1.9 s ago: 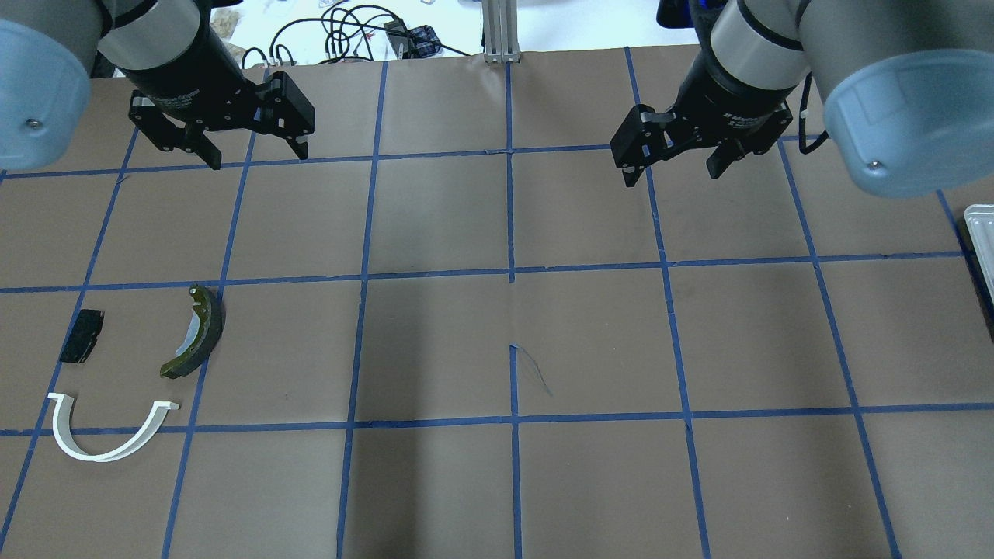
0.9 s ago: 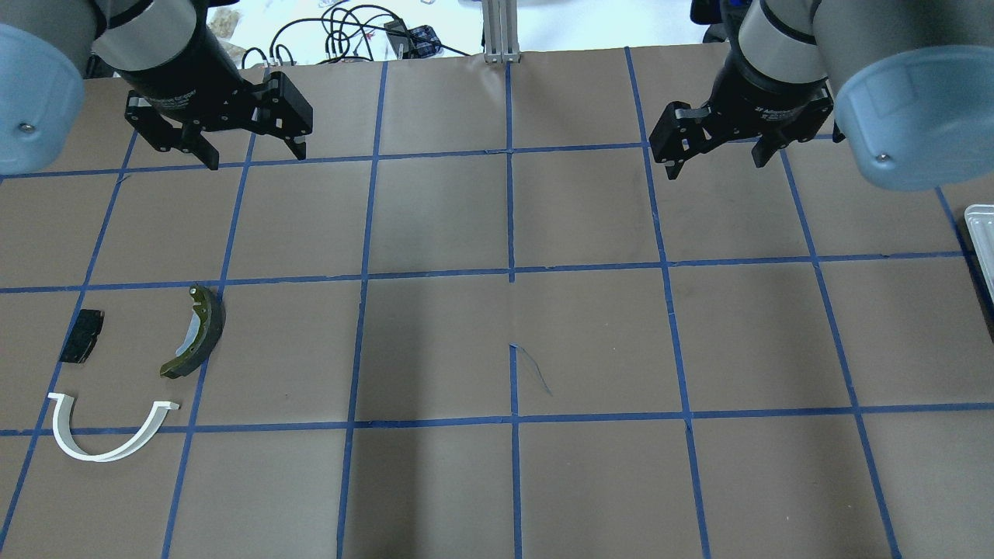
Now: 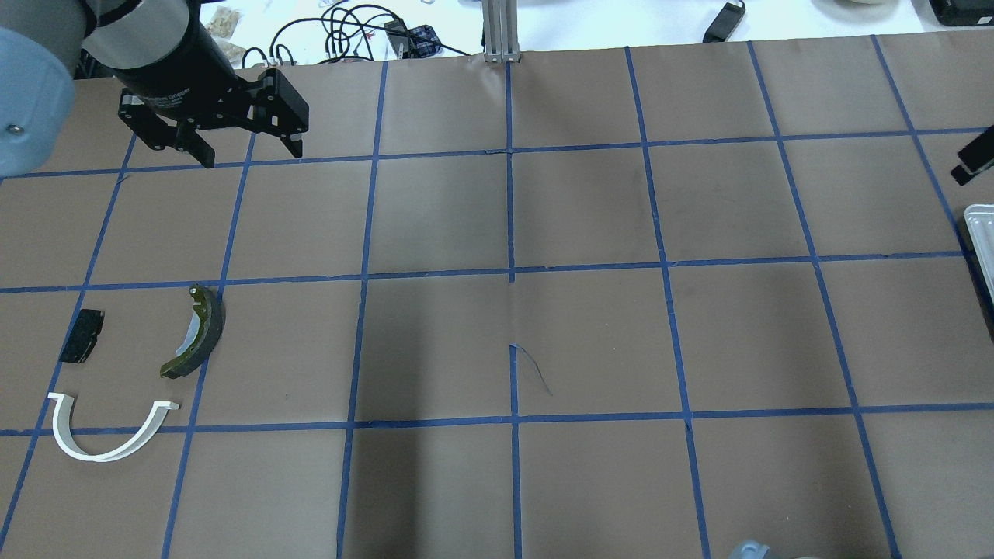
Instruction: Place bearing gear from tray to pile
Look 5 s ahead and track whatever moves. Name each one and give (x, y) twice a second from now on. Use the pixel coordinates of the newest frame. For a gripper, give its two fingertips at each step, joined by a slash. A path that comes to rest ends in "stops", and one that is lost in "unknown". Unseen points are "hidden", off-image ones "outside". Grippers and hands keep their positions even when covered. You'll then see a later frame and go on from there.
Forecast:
small black bearing gear: hidden hidden hidden hidden hidden hidden hidden hidden hidden (940, 192) (751, 215)
robot's right gripper: (968, 170)/outside outside outside outside outside outside outside outside outside (949, 181)/(963, 177) (751, 189)/(767, 187)

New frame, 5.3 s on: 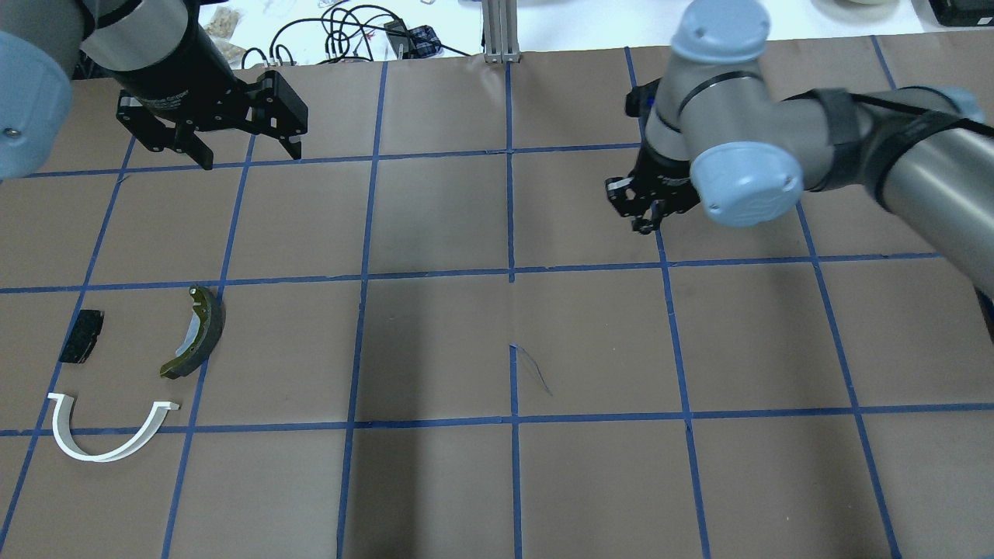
small black bearing gear: (643, 228) (531, 277) (472, 315) (469, 318) (469, 318) (469, 318) (469, 318) (469, 318) (439, 290) (403, 263) (293, 274)
robot's left gripper: (215, 162)/(295, 152) (215, 162)/(295, 151) (220, 166)/(300, 156) (245, 211)/(318, 201) (348, 281)/(408, 270) (426, 304)/(481, 295) (441, 321)/(494, 315) (451, 324)/(489, 321) (459, 308)/(473, 307) (396, 262)/(410, 260) (270, 263)/(284, 261)
robot's right gripper: (641, 225)/(657, 224) (508, 288)/(523, 288) (476, 310)/(491, 310) (512, 253)/(566, 245) (686, 194)/(744, 171) (906, 193)/(953, 156) outside outside outside stops

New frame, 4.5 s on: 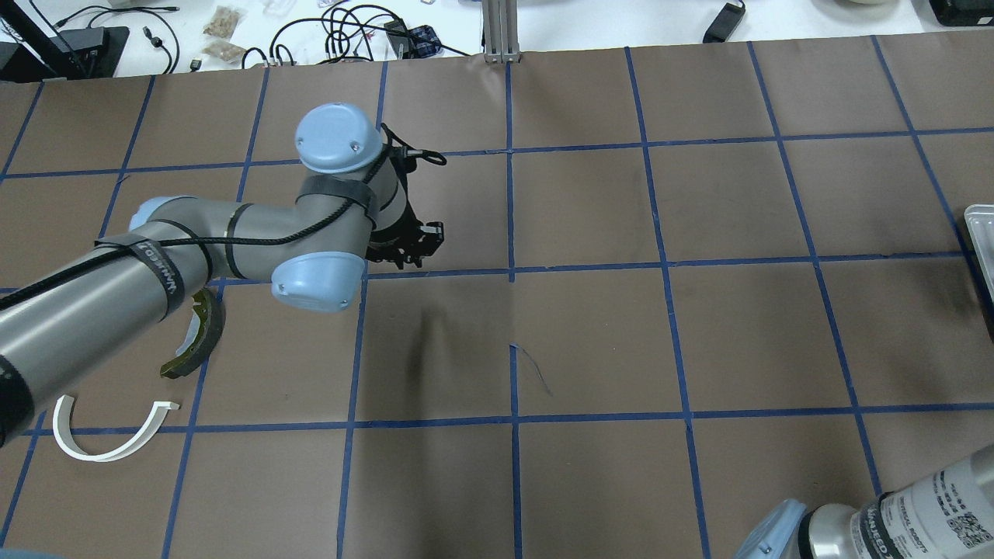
small black bearing gear: (408, 262) (298, 273) (188, 284) (167, 302) (165, 317) stops
small black bearing gear: hidden hidden hidden hidden hidden (864, 224) (705, 231) (615, 258) (555, 290) (496, 322) (483, 329)
robot's left gripper: (401, 263)/(415, 261) (276, 262)/(291, 260) (157, 291)/(172, 290) (134, 306)/(150, 306) (112, 305)/(162, 304) (122, 282)/(177, 282) (155, 228)/(221, 223) (219, 190)/(297, 189) (237, 206)/(316, 204) (244, 209)/(322, 206) (352, 239)/(420, 235)
robot's right gripper: outside outside outside outside outside (896, 222)/(904, 213) (713, 225)/(725, 218) (550, 278)/(565, 274) (485, 322)/(501, 320) (496, 286)/(539, 286) (611, 202)/(678, 199)

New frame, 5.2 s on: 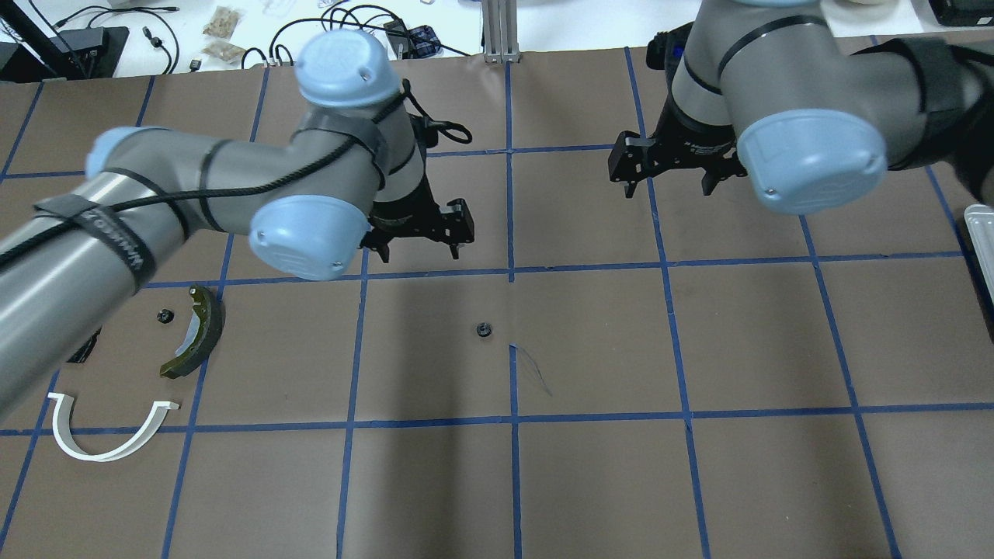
small black bearing gear: (483, 329) (483, 329) (483, 329) (483, 329) (483, 329) (480, 317) (440, 301) (306, 286) (142, 309) (125, 316) (132, 320)
robot's left gripper: (387, 254)/(451, 251) (456, 297)/(512, 294) (463, 319)/(518, 317) (457, 335)/(510, 334) (471, 335)/(498, 334) (476, 318)/(491, 317) (428, 301)/(443, 299) (268, 290)/(284, 287) (124, 310)/(138, 311) (122, 319)/(135, 321) (121, 320)/(143, 322)
robot's right gripper: (631, 193)/(703, 190) (651, 205)/(727, 198) (664, 177)/(743, 163) (664, 170)/(745, 159) (677, 166)/(761, 154) (686, 161)/(770, 148) (685, 154)/(769, 142) stops

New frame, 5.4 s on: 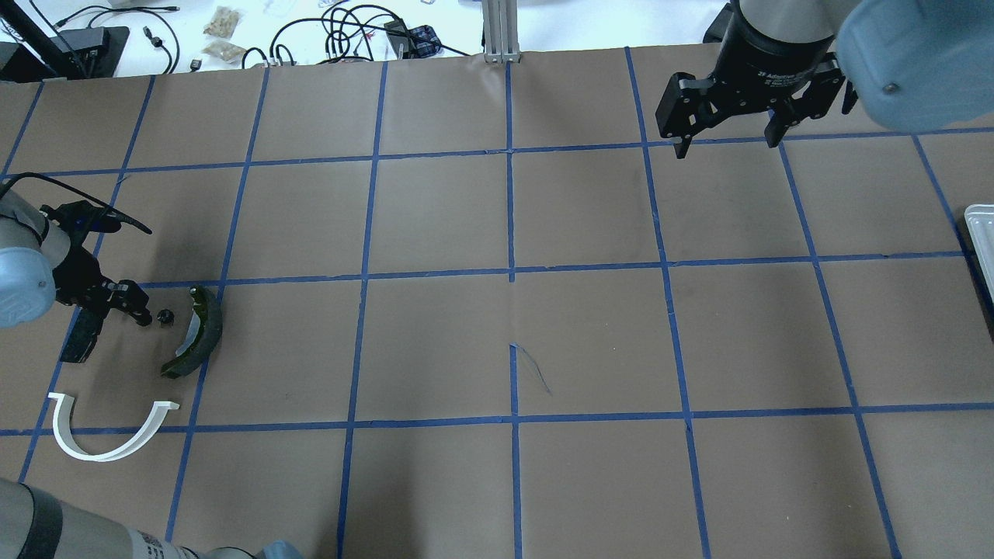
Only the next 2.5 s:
robot's left gripper: (89, 298)/(138, 303) (63, 247)/(126, 248) (154, 216)/(234, 214) (222, 198)/(301, 196) (235, 206)/(314, 198) (232, 207)/(311, 199)

